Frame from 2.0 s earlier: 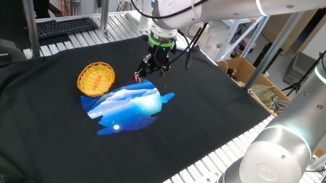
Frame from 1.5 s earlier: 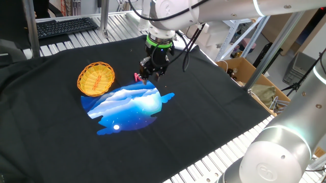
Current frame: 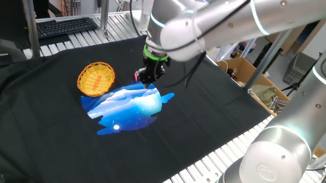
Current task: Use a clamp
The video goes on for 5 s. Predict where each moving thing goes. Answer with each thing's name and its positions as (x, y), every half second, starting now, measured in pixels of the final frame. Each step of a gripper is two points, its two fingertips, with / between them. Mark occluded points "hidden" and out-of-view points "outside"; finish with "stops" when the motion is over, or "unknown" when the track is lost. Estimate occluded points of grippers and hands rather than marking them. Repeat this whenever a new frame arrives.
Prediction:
gripper: (145, 87)/(145, 87) (142, 86)/(142, 86) (140, 85)/(140, 85) (139, 83)/(139, 83) (138, 82)/(138, 82) (137, 79)/(141, 79) stops

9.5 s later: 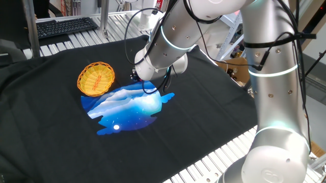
pink clamp: (138, 77) (138, 77) (138, 77) (139, 78) (140, 77) (138, 75) (136, 74) (133, 74) (128, 77) (124, 78) (121, 80)
gripper: (135, 80)/(142, 79) (136, 80)/(140, 79) (137, 80)/(140, 79) (137, 80)/(140, 79) (138, 77)/(140, 77) (137, 76)/(140, 76) (136, 76)/(138, 76) (133, 77)/(135, 77) (128, 79)/(131, 79) (123, 80)/(126, 80) (121, 82)/(123, 82)

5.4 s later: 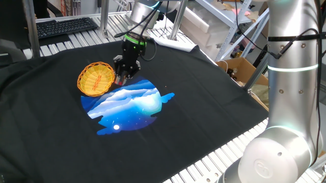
pink clamp: (119, 82) (118, 83) (116, 83) (115, 82) stops
gripper: (118, 84)/(121, 85) (116, 86)/(119, 87) (114, 86)/(117, 87) (113, 84)/(115, 85) stops

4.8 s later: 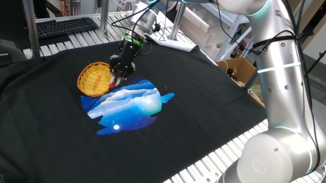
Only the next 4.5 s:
gripper: (111, 85)/(114, 86) (111, 85)/(114, 86) (111, 86)/(113, 87) (110, 86)/(113, 87) (110, 86)/(113, 87) (110, 85)/(113, 86) (107, 84)/(115, 87) (108, 81)/(117, 84) (114, 76)/(123, 78) (127, 73)/(131, 73)

